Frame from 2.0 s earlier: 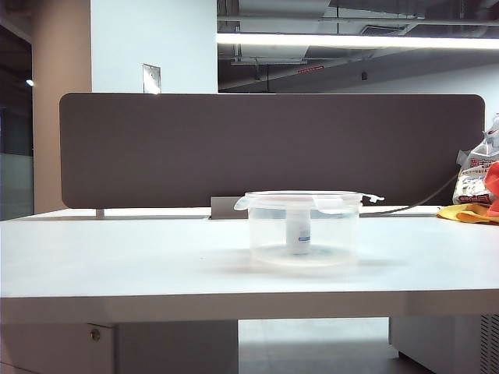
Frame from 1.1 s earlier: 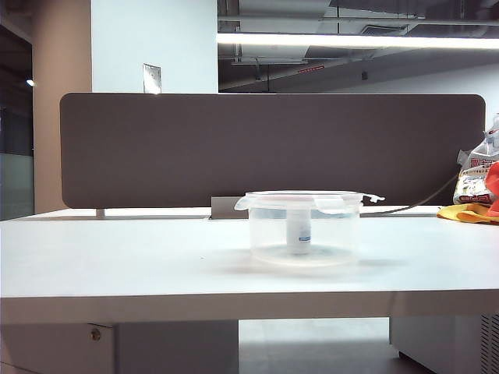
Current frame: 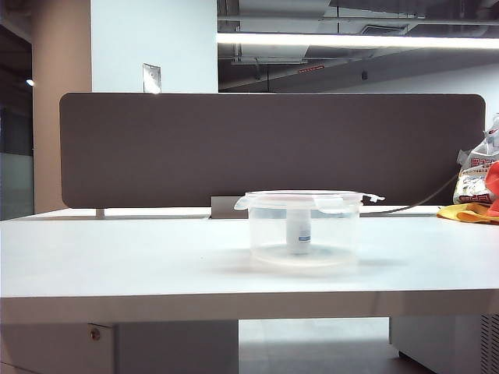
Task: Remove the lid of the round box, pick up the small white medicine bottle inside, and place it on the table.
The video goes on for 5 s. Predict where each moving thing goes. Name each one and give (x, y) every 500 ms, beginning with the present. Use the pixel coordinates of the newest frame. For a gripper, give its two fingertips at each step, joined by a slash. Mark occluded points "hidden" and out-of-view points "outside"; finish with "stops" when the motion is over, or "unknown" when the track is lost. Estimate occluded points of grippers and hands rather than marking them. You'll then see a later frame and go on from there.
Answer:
robot's left gripper: outside outside outside (53, 4)/(55, 2) (133, 86)/(135, 85) (158, 130)/(169, 122) (156, 153)/(173, 141) (163, 153)/(180, 140) (194, 86)/(210, 74) (191, 62)/(207, 50) (190, 63)/(205, 52)
robot's right gripper: outside outside outside (481, 28)/(484, 29) (416, 98)/(453, 116) (391, 157)/(419, 184) (377, 173)/(401, 202) (361, 175)/(378, 198) (359, 185)/(376, 209) (361, 188)/(373, 204) (364, 188)/(366, 190)

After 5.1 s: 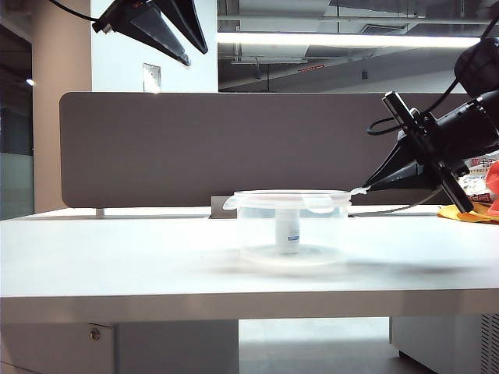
clear round plastic box with lid: (292, 227) (285, 208) (290, 209) (294, 212) (296, 218) (300, 225) stops
small white medicine bottle: (288, 229) (273, 222) (269, 227) (265, 230) (264, 230) (263, 231) (260, 231) (260, 231) (260, 231) (263, 231) (266, 232)
robot's left gripper: (189, 63)/(205, 52) (186, 68)/(202, 58) (185, 74)/(201, 63) (186, 100)/(202, 91) (188, 106)/(204, 97) (192, 127)/(209, 119) (197, 188)/(237, 172) (225, 192)/(255, 176) (233, 204)/(262, 185) (240, 205)/(259, 192) (248, 200)/(258, 192)
robot's right gripper: (363, 187)/(365, 190) (345, 153)/(346, 157) (352, 162)/(353, 165) (359, 170)/(361, 173) (362, 170)/(364, 173) (368, 187)/(370, 190) (364, 186)/(370, 194) stops

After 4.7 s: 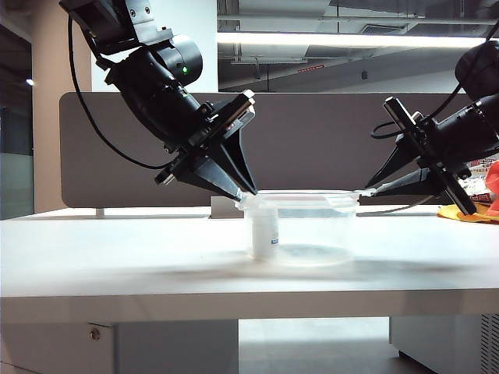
small white medicine bottle: (265, 231) (266, 233) (267, 233) (267, 233) (267, 233) (275, 233) (284, 234) stops
robot's left gripper: (246, 201)/(256, 194) (245, 202)/(255, 194) (245, 206)/(261, 190) (242, 214)/(266, 190) (238, 232)/(268, 206) (253, 220)/(274, 200) (269, 204)/(270, 202) (263, 198)/(274, 180) (240, 153)/(272, 122) (221, 192)/(261, 166) (235, 197)/(272, 170)
robot's right gripper: (365, 188)/(371, 196) (365, 188)/(371, 196) (365, 188)/(371, 195) (365, 188)/(370, 195) (365, 188)/(370, 195) (365, 188)/(370, 195) (365, 188)/(370, 195) (388, 183)/(393, 190) (362, 163)/(378, 187) (358, 167)/(363, 176) (331, 155)/(332, 157)

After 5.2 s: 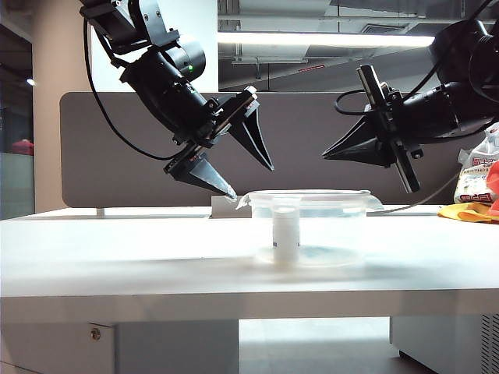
clear round plastic box with lid: (309, 227) (312, 227) (319, 229) (319, 229) (319, 229) (319, 229) (319, 229) (319, 229) (316, 228) (310, 229) (310, 229)
small white medicine bottle: (285, 234) (290, 234) (305, 237) (306, 237) (306, 237) (306, 237) (306, 237) (306, 237) (305, 237) (301, 238) (301, 238)
robot's left gripper: (235, 196)/(272, 170) (244, 216)/(279, 187) (244, 205)/(261, 189) (227, 168)/(238, 158) (214, 89)/(226, 82) (197, 54)/(209, 46) (212, 12)/(226, 2) stops
robot's right gripper: (324, 155)/(325, 158) (324, 160)/(325, 163) (326, 166)/(327, 168) (346, 159)/(347, 161) (378, 186)/(383, 190) (361, 169)/(374, 184) (353, 178)/(370, 200) (352, 179)/(362, 194) (355, 185)/(359, 190) (349, 174)/(350, 176) (346, 176)/(356, 198)

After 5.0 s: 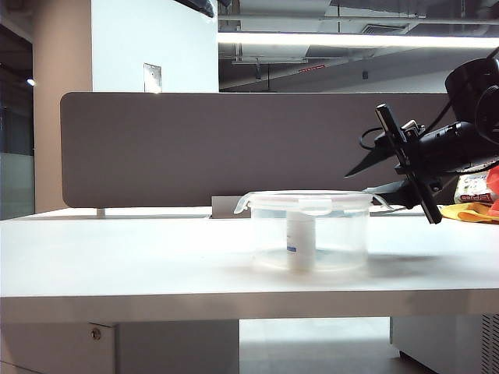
clear round plastic box with lid: (310, 229) (310, 229) (306, 229) (305, 207) (303, 200) (305, 212) (305, 224) (298, 227) stops
small white medicine bottle: (301, 238) (301, 238) (298, 238) (301, 229) (289, 225) (289, 231) (284, 232) (306, 236) (318, 235) stops
robot's left gripper: (212, 12)/(227, 2) (213, 11)/(227, 1) (213, 11)/(227, 1) (210, 15)/(225, 5) (209, 16)/(224, 6) (206, 19)/(221, 9) (203, 22)/(218, 13) (198, 26)/(213, 17) (178, 92)/(192, 88) (174, 159)/(176, 159) (190, 160)/(192, 159)
robot's right gripper: (346, 177)/(356, 197) (341, 188)/(351, 208) (340, 190)/(341, 193) (334, 160)/(335, 163) (328, 144)/(329, 148) (334, 161)/(335, 165) (343, 189)/(345, 193) (347, 199)/(356, 209) (346, 153)/(347, 155) (301, 156)/(302, 158) (292, 168)/(293, 170)

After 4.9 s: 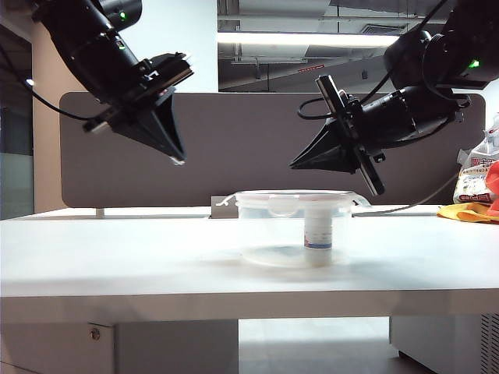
small white medicine bottle: (318, 235) (318, 235) (318, 235) (319, 235) (324, 235) (327, 235) stops
robot's left gripper: (181, 158)/(182, 157) (197, 161)/(199, 159) (204, 203)/(205, 201) (203, 218)/(204, 217) (221, 206)/(222, 204) (233, 185)/(234, 183) (220, 142)/(221, 140) (244, 210)/(246, 208) (220, 232)/(222, 231) (222, 181)/(224, 181) (221, 157)/(223, 156)
robot's right gripper: (291, 166)/(292, 168) (315, 163)/(317, 164) (303, 161)/(305, 162) (304, 178)/(306, 179) (305, 179)/(307, 180) (305, 193)/(307, 193) (306, 191)/(308, 192) (310, 179)/(312, 180) (319, 186)/(321, 187) (312, 194)/(314, 195) (296, 195)/(298, 196)

